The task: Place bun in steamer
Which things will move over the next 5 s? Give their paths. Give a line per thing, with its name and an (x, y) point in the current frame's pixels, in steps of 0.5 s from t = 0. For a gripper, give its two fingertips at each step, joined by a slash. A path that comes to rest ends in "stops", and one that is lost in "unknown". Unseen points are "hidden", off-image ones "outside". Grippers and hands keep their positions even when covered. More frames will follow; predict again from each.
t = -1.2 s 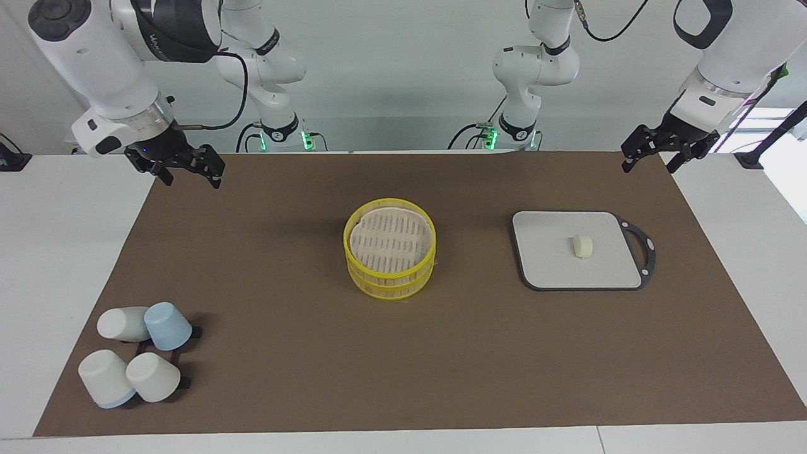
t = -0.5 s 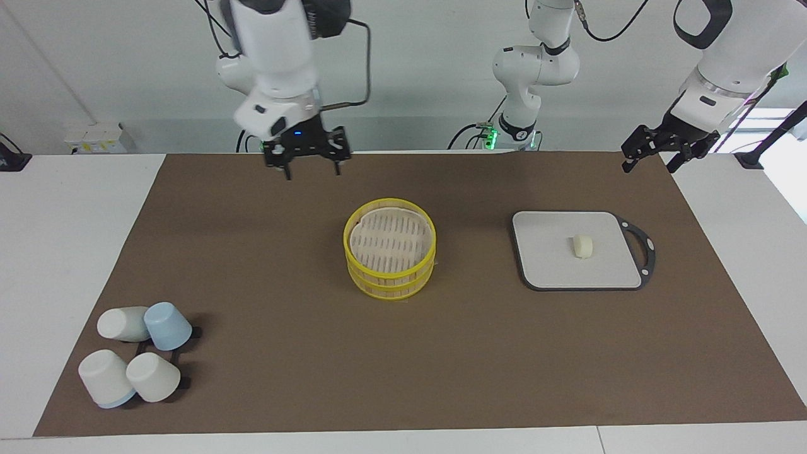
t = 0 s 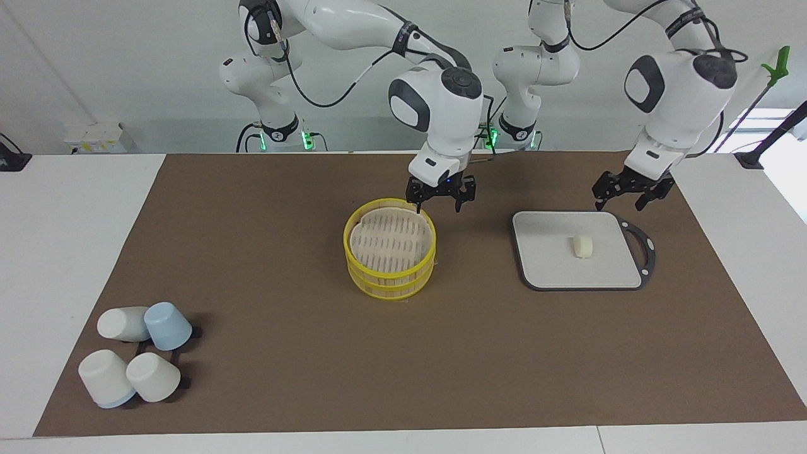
yellow-rimmed steamer lid: (390, 240) (390, 240) (389, 239) (385, 236) (349, 229) (207, 234) (208, 235) (210, 235) (249, 243) (323, 243) (385, 240)
small white bun: (583, 246) (583, 246) (583, 246) (585, 247) (575, 246) (433, 245) (400, 257) (399, 258) (398, 259) hidden hidden
robot's left gripper: (600, 209)/(637, 209) (576, 243)/(610, 245) (571, 247)/(602, 249) (578, 249)/(590, 250) (559, 239)/(573, 238) (410, 246)/(424, 244) (390, 261)/(404, 259) (386, 257)/(420, 251) (554, 203)/(591, 196) (620, 182)/(660, 179) (616, 165)/(657, 163)
robot's right gripper: (420, 214)/(456, 213) (419, 221)/(455, 220) (426, 224)/(442, 224) (424, 223)/(428, 223) (316, 214)/(321, 213) (259, 217)/(264, 216) (261, 216)/(265, 215) (263, 216)/(267, 215) (347, 221)/(351, 220) (433, 217)/(436, 216) (426, 227)/(430, 226)

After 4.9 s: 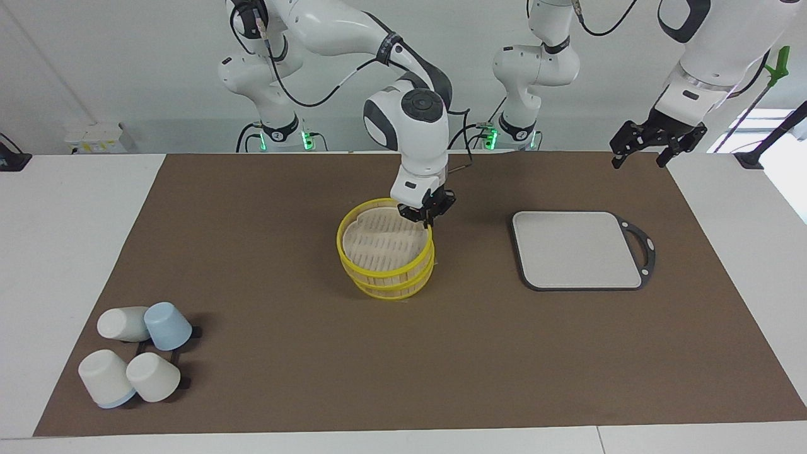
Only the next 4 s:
robot's left gripper: (618, 166)/(660, 165) (607, 164)/(650, 163) (604, 159)/(645, 158) stops
robot's right gripper: (426, 227)/(429, 226) (429, 225)/(432, 224) (431, 230)/(434, 229) (432, 232)/(438, 230) (419, 230)/(450, 221) (328, 219)/(369, 217) (221, 160)/(265, 160) (202, 175)/(245, 177) (193, 176)/(238, 178)

